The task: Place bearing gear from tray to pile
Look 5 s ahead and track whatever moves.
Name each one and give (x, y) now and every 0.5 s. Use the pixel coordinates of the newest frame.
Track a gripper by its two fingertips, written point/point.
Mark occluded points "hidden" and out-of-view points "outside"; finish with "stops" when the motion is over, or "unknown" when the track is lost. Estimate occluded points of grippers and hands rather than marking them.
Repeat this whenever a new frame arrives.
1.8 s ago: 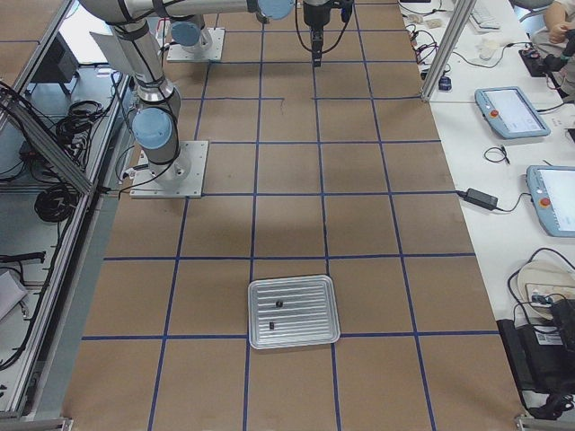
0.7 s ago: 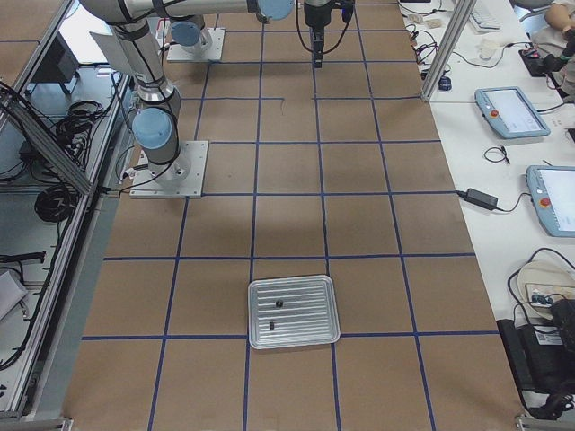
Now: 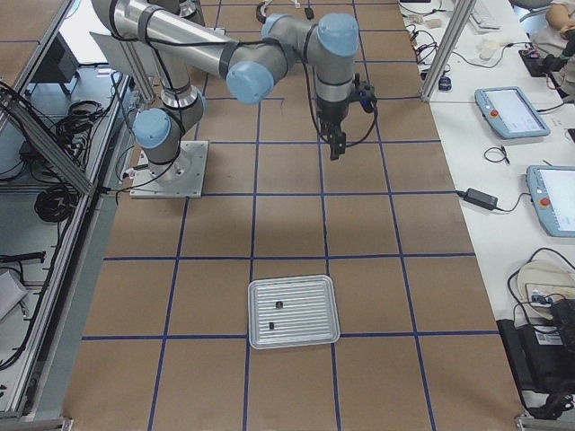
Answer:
small black bearing gear: (271, 325) (271, 325) (271, 325) hidden hidden hidden hidden hidden hidden hidden (301, 290)
robot's right gripper: (326, 127)/(335, 149) (316, 220)/(330, 246) (292, 285)/(303, 314) (283, 303)/(294, 330) (274, 310)/(283, 334) (271, 312)/(280, 335) (267, 317)/(275, 335) (267, 318)/(274, 335) (268, 321)/(273, 332) (269, 321)/(272, 328) (291, 270)/(294, 277)

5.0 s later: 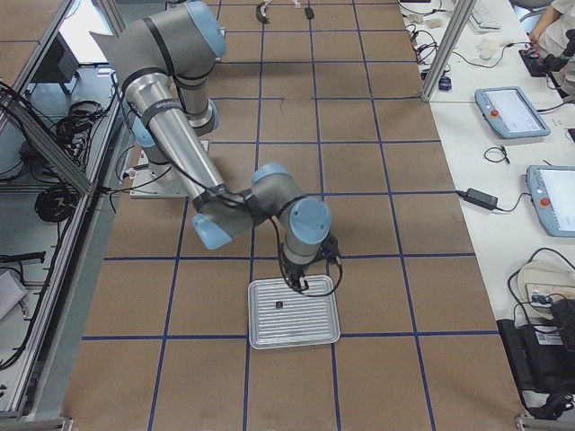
small black bearing gear: (301, 290) (308, 210) (315, 129) (319, 73) (316, 77) (314, 79) hidden hidden hidden (302, 94) (302, 94)
robot's left gripper: outside outside outside outside outside outside outside/(309, 2) (313, 18)/(315, 29) (314, 56)/(313, 68) (311, 74)/(310, 87) (308, 79)/(306, 91)
robot's right gripper: (293, 267)/(295, 274) (329, 172)/(332, 177) (327, 93)/(329, 98) (318, 65)/(317, 69) (314, 67)/(312, 70) (318, 65)/(315, 74) (330, 80)/(330, 95) (336, 146)/(338, 163) (321, 231)/(328, 251) (297, 284)/(305, 304) (285, 296)/(294, 316)

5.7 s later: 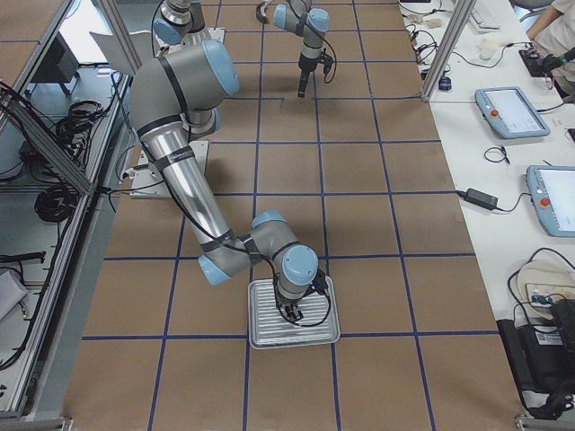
small black bearing gear: hidden hidden hidden (304, 199) (306, 160) (308, 107) (311, 71) (313, 74) (315, 77) hidden hidden
robot's left gripper: (303, 81)/(301, 94) (302, 85)/(300, 96) (301, 87)/(300, 96) (301, 89)/(300, 93) (312, 59)/(312, 63) (314, 13)/(314, 16) outside outside (288, 2)/(288, 3) stops
robot's right gripper: (278, 299)/(286, 317) (277, 300)/(282, 312) (281, 296)/(284, 303) (299, 216)/(301, 223) (312, 127)/(312, 133) (313, 77)/(312, 81) (309, 68)/(307, 72) (309, 67)/(306, 74) (319, 63)/(314, 78) (324, 55)/(320, 73) (317, 50)/(317, 67)

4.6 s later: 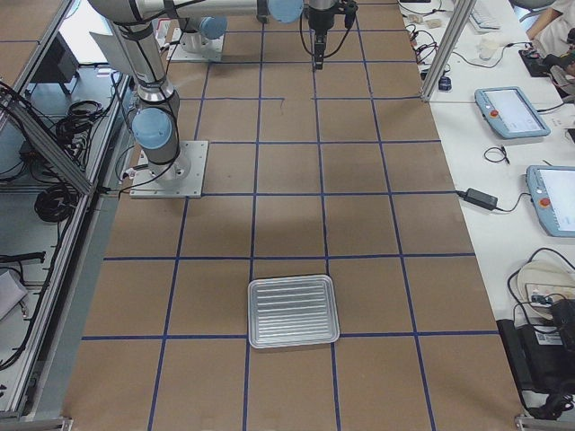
robot's left gripper: (288, 5)/(288, 7) outside/(292, 4) outside/(312, 2) (322, 14)/(323, 25) (318, 31)/(328, 41) (312, 43)/(325, 53) (311, 56)/(324, 65) (308, 59)/(321, 68) stops

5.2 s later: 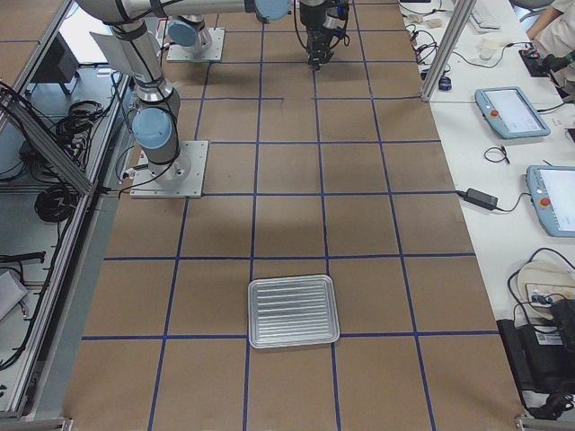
robot's left gripper: (308, 62)/(315, 67) (311, 61)/(313, 63) (314, 35)/(316, 37) (299, 6)/(300, 7) outside (290, 0)/(291, 2) (290, 5)/(291, 7) (288, 4)/(292, 10) outside outside outside

